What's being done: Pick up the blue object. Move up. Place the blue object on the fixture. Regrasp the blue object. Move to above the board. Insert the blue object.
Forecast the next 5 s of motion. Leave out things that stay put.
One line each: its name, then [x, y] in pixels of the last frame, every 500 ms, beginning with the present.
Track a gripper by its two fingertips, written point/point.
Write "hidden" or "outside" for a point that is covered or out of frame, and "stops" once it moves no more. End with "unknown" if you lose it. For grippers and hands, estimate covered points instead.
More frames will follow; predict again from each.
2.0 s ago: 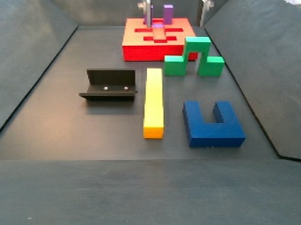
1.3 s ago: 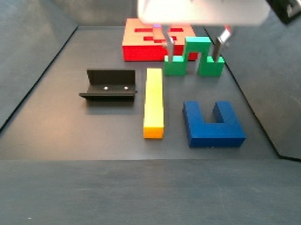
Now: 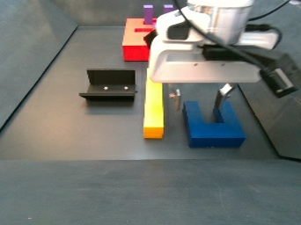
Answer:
blue U-shaped block: [214, 125] [214, 125] [214, 125] [214, 125] [214, 125] [214, 125] [214, 123] [215, 120] [216, 118] [217, 110] [218, 94]
gripper: [176, 107]/[214, 107] [170, 111]/[207, 112] [171, 110]/[208, 112] [173, 111]/[210, 114] [172, 110]/[208, 112] [172, 113]/[208, 114] [182, 111]/[198, 112] [180, 108]/[196, 108] [182, 108]/[198, 108] [183, 97]/[200, 97] [184, 89]/[202, 89]

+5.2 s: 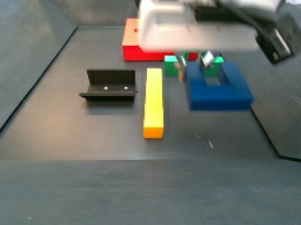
blue U-shaped block: [218, 87] [194, 47] [177, 28] [159, 31] [145, 36] [133, 40] [122, 48] [116, 54] [111, 60] [107, 66] [105, 71]
gripper: [180, 79]/[198, 79] [156, 36]/[176, 37] [143, 17]/[163, 17] [129, 15]/[149, 16] [117, 18]/[136, 20] [107, 21]/[126, 23] [99, 29]/[117, 31] [94, 35]/[110, 36] [89, 44]/[104, 45] [83, 50]/[98, 50] [82, 56]/[97, 56]

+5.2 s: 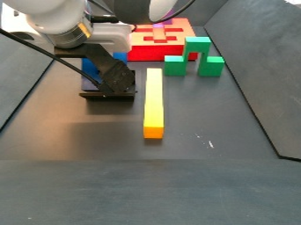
gripper: [82, 56]/[97, 57] [85, 61]/[100, 61] [76, 60]/[109, 62] [67, 56]/[102, 56] [63, 51]/[98, 50] [56, 41]/[93, 40] [57, 36]/[93, 37] [71, 32]/[106, 33] [73, 31]/[106, 32] [73, 34]/[108, 34] [74, 41]/[110, 43]

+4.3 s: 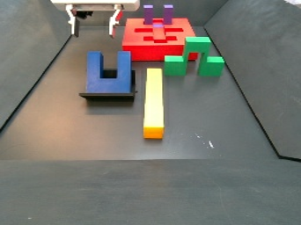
blue U-shaped block: [109, 73] [109, 73] [109, 73] [109, 73] [109, 73] [109, 73] [109, 73] [109, 73] [108, 71] [107, 69] [108, 65]
gripper: [75, 34]/[109, 35] [73, 37]/[108, 39] [78, 49]/[113, 50] [78, 58]/[111, 58] [75, 62]/[109, 61] [75, 68]/[109, 67] [75, 69]/[109, 67] [77, 68]/[110, 67] [86, 67]/[101, 67] [85, 64]/[100, 63] [87, 65]/[102, 64]

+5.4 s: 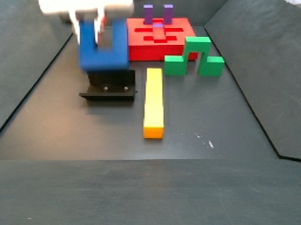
blue U-shaped block: [104, 47] [94, 6] hidden hidden hidden hidden hidden [164, 1] [159, 3] [157, 10] [159, 16]
gripper: [80, 40]/[96, 39] outside outside outside outside outside outside outside outside [136, 0]/[149, 2] [138, 7]/[151, 8]

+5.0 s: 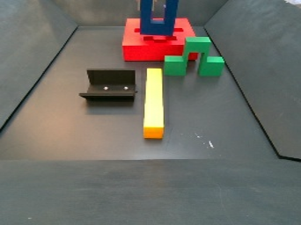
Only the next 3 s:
blue U-shaped block: [159, 16] [161, 19] [162, 22] [162, 26] [162, 28] [161, 32] [161, 36]
gripper: [138, 7]/[151, 8] [140, 11]/[153, 12] [142, 15]/[155, 16] [143, 17]/[155, 18] [142, 21]/[155, 21] [142, 26]/[154, 26] [142, 29]/[154, 29]

